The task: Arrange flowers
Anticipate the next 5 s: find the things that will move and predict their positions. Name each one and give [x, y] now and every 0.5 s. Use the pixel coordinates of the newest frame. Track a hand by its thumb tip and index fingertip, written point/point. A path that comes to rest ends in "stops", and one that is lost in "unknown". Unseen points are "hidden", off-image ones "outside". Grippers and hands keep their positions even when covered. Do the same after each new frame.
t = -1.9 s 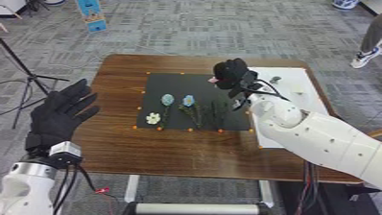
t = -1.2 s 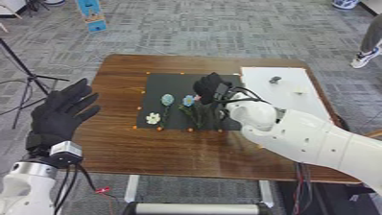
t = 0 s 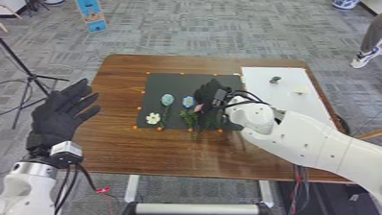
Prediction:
leafy green stem: [192, 122] [192, 122] [192, 122] [192, 122] [192, 122] [192, 122] [192, 122] [192, 122] [191, 121] [191, 117] [192, 113]
right hand: [204, 109]/[196, 100] [207, 99]/[200, 84] [211, 88]/[203, 68] [222, 107]/[202, 91] [227, 138]/[201, 129] [222, 152]/[196, 148] [220, 156]/[194, 152] [217, 153]/[192, 150] [215, 146]/[191, 145] [213, 139]/[192, 137] [213, 137]/[195, 132]

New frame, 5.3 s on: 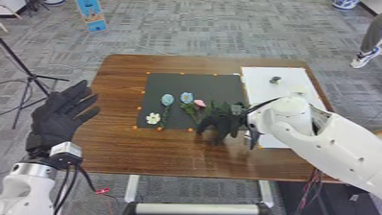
cream fan-shaped flower: [300, 90] [300, 90] hidden hidden hidden [255, 78] [224, 86] [217, 92] [215, 94] [221, 94] [222, 94]
right hand: [215, 143]/[198, 132] [216, 127]/[202, 112] [252, 100]/[252, 76] [291, 93]/[300, 67] [292, 96]/[296, 82] [253, 84]/[252, 71] [223, 90]/[221, 78] [216, 97]/[212, 85] [215, 99]/[209, 87] [219, 97]/[214, 85] [221, 92]/[218, 77]

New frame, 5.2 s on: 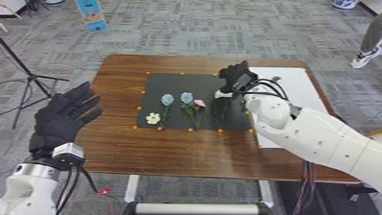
dark grey-green flower: [275, 79] [275, 79] [275, 79] hidden hidden hidden [235, 111] [231, 113] [229, 114] stops
left hand: [101, 110]/[99, 97] [101, 110]/[99, 98] [102, 111]/[100, 98] [102, 111]/[101, 99] [101, 110]/[99, 98] [99, 109]/[97, 96] [97, 109]/[95, 95] [97, 108]/[95, 95] [97, 108]/[94, 94] [97, 109]/[92, 94] [97, 109]/[91, 94]
right hand: [221, 90]/[220, 74] [256, 84]/[262, 62] [272, 87]/[276, 68] [272, 89]/[274, 76] [263, 96]/[263, 83] [249, 107]/[247, 95] [238, 115]/[234, 102] [232, 118]/[227, 102] [239, 117]/[237, 99] [255, 112]/[258, 96] [272, 107]/[279, 93]

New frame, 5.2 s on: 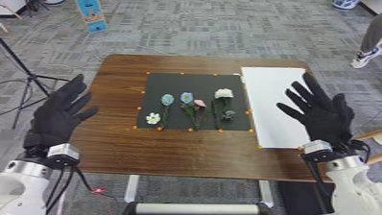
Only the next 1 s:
left hand: [97, 109]/[90, 94] [106, 112]/[101, 97] [110, 113]/[106, 99]
right hand: [278, 105]/[287, 91] [262, 115]/[267, 102] [267, 113]/[273, 101]

